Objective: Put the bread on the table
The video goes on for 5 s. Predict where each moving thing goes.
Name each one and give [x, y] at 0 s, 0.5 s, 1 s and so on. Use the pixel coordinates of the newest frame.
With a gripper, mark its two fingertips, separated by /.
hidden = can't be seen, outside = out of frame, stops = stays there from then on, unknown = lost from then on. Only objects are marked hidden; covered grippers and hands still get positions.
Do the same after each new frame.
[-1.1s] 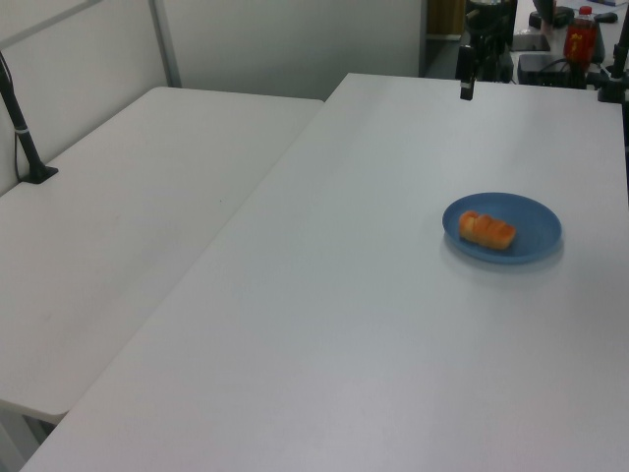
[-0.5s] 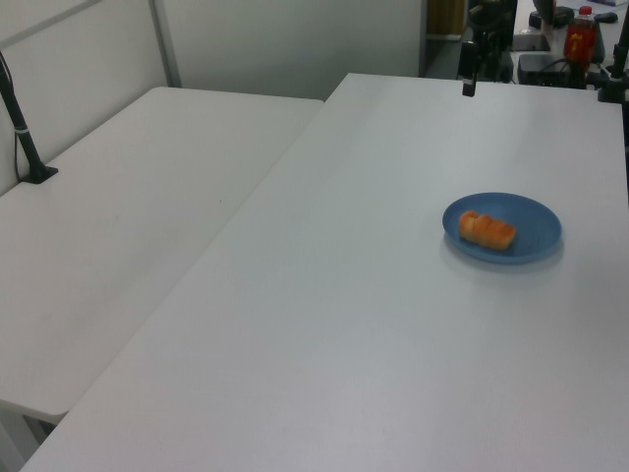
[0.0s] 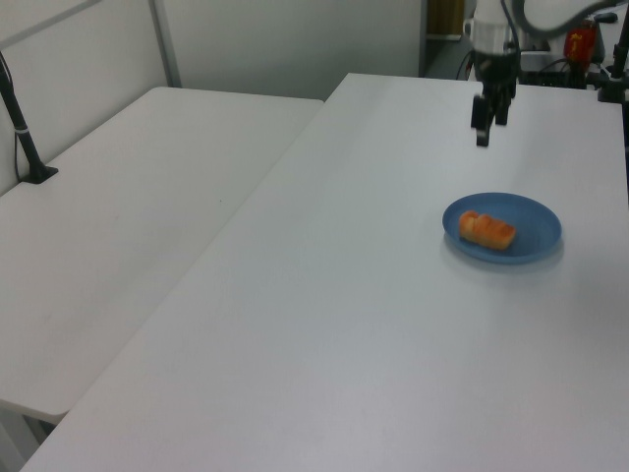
bread roll: [486, 230] [486, 230] [486, 230] [486, 230] [487, 231] [485, 203] [459, 156] [425, 150] [394, 163] [378, 185] [365, 203]
gripper: [500, 127]/[483, 146] [506, 179]/[487, 200] [501, 202]/[480, 224] [496, 219]/[478, 239] [489, 232]/[485, 236] [490, 210]/[488, 213] [462, 158]/[460, 161] [427, 152]/[424, 155] [396, 167]/[393, 170] [381, 187]/[378, 190] [368, 206]/[365, 209]

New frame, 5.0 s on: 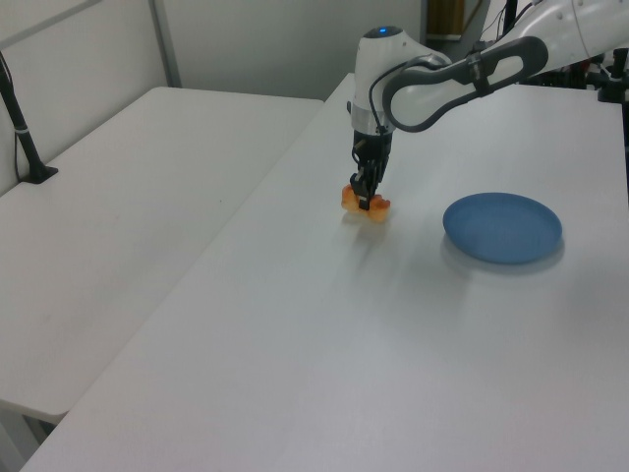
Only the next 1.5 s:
gripper: [369, 204]/[365, 208] [367, 210]/[361, 218] [371, 193]/[354, 214] [388, 154]/[370, 173]

